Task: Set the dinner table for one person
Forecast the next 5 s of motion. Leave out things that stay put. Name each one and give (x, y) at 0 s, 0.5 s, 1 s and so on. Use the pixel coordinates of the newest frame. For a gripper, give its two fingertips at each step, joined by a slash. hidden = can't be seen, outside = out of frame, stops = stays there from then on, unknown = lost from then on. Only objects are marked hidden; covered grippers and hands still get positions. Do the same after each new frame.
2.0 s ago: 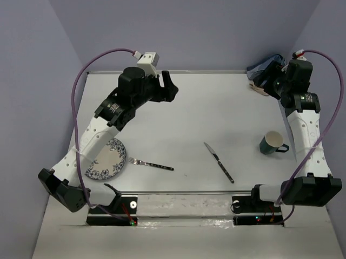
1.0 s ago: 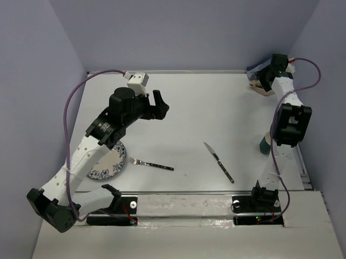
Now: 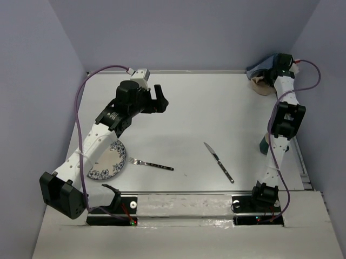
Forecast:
blue and beige striped placemat: (265, 73) (248, 52) (158, 115) (147, 124) (147, 124) (147, 124) (147, 124) (147, 124) (147, 123) (164, 103) (178, 86)
robot's left gripper: (150, 101)/(168, 102) (136, 95)/(154, 94) (114, 88)/(134, 83) (112, 106)/(130, 99) (129, 151)/(138, 144) (135, 157)/(145, 149) (142, 162)/(151, 152) (144, 148)/(157, 144) (149, 146)/(151, 146) (128, 86)/(128, 86) (124, 69)/(126, 69)
robot's right gripper: (264, 76)/(264, 76) (248, 10)/(248, 10) (159, 96)/(159, 96) (169, 100)/(171, 100) (184, 116)/(189, 117) (181, 125)/(187, 126) (177, 127)/(183, 129) (174, 125)/(182, 128) (178, 124)/(178, 124) (197, 70)/(197, 70) (228, 64)/(228, 64)

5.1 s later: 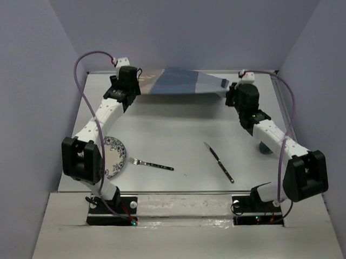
blue and beige striped placemat: (181, 82) (183, 100) (183, 100) (183, 100) (183, 100) (183, 100) (182, 102) (182, 112) (184, 118) stops
robot's left gripper: (120, 90)/(132, 87) (122, 116)/(136, 110) (120, 128)/(132, 122) (122, 126)/(132, 120) (124, 126)/(133, 119) (127, 121)/(133, 116) (130, 122)/(130, 122) (129, 138)/(129, 138) (128, 148)/(135, 143) (126, 105)/(141, 97) (106, 96)/(124, 89)
robot's right gripper: (228, 93)/(228, 93) (229, 114)/(239, 117) (226, 126)/(237, 130) (227, 129)/(234, 132) (225, 129)/(232, 132) (225, 131)/(230, 133) (230, 133)/(230, 133) (238, 136)/(238, 136) (237, 142)/(244, 145) (206, 126)/(219, 129) (139, 139)/(141, 139)

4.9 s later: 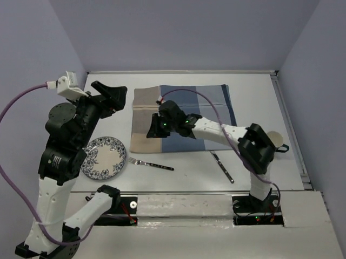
blue floral plate: (104, 158) (101, 159) (102, 154) (130, 122) (174, 105) (178, 109) (181, 118) stops
dark green mug: (272, 143) (272, 143) (272, 143) (272, 143) hidden hidden hidden (272, 143) (272, 143) (259, 116) (232, 83)
robot's left gripper: (108, 94)/(126, 87) (102, 114)/(121, 107) (98, 114)/(118, 108) (88, 100)/(109, 94) (113, 99)/(133, 95) (119, 101)/(138, 98) (121, 101)/(140, 98) (128, 112)/(147, 112) (136, 114)/(155, 115) (136, 111)/(154, 112) (134, 108)/(153, 108)
robot's right gripper: (146, 137)/(148, 137) (119, 151)/(124, 150) (115, 153)/(115, 153) (160, 106)/(160, 106) (192, 106)/(192, 106) (195, 110)/(195, 110) (194, 114)/(204, 120) (261, 113)/(271, 121) (263, 134)/(268, 137) (263, 102)/(263, 102) (226, 76)/(226, 76)

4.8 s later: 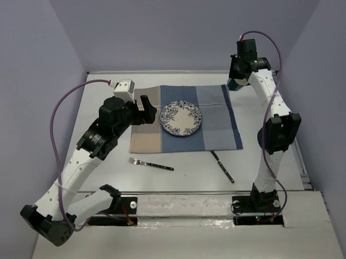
dark green mug: (238, 81) (221, 87) stops
black-handled fork: (151, 165) (151, 165) (151, 165) (151, 165) (151, 165) (151, 165) (151, 163) (151, 162) (151, 161) (152, 160) (153, 157)
robot's left gripper: (137, 108)/(155, 109) (133, 106)/(153, 106) (133, 105)/(153, 105) (133, 103)/(153, 103) (126, 91)/(147, 89) (116, 93)/(137, 88) (98, 104)/(118, 96) (99, 107)/(119, 99) (103, 108)/(123, 101) stops
robot's right gripper: (234, 75)/(234, 75) (215, 84)/(215, 84) (214, 87)/(214, 87) (209, 88)/(221, 85) (198, 90)/(212, 89) (162, 162)/(168, 156) (159, 173)/(165, 165) (156, 172)/(160, 165) (158, 166)/(162, 159) (159, 159)/(163, 152) (159, 164)/(163, 157)

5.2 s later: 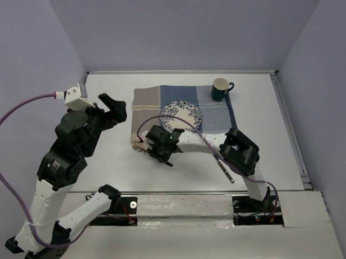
black-handled fork: (153, 156) (131, 135) (153, 109) (153, 117) stops
black-handled knife: (219, 162) (219, 162) (219, 162) (219, 162) (219, 162) (219, 162) (219, 162) (223, 163) (217, 138) (209, 122) (206, 115)
robot's left gripper: (105, 108)/(125, 102) (99, 102)/(120, 96) (105, 110)/(126, 105) (109, 115)/(130, 111) (113, 110)/(133, 106) (122, 101)/(142, 97) (129, 100)/(149, 97) (131, 100)/(151, 98) (131, 100)/(151, 98) stops
robot's right gripper: (160, 161)/(161, 160) (139, 140)/(139, 140) (154, 114)/(154, 114) (153, 124)/(153, 124) (148, 123)/(161, 123) (222, 164)/(235, 168) (220, 173)/(229, 175) (221, 176)/(222, 177) (213, 141)/(214, 141) (207, 127)/(208, 127) (208, 125)/(209, 125)

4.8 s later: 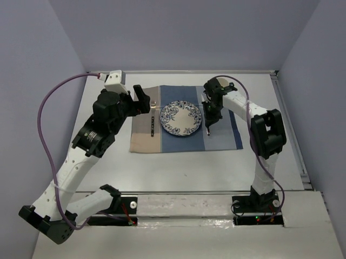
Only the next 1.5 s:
robot's left gripper: (128, 98)/(148, 97) (130, 98)/(150, 97) (130, 98)/(150, 97) (122, 90)/(144, 88)
robot's right gripper: (207, 125)/(208, 125) (211, 125)/(211, 125) (207, 123)/(217, 123) (209, 94)/(226, 93)

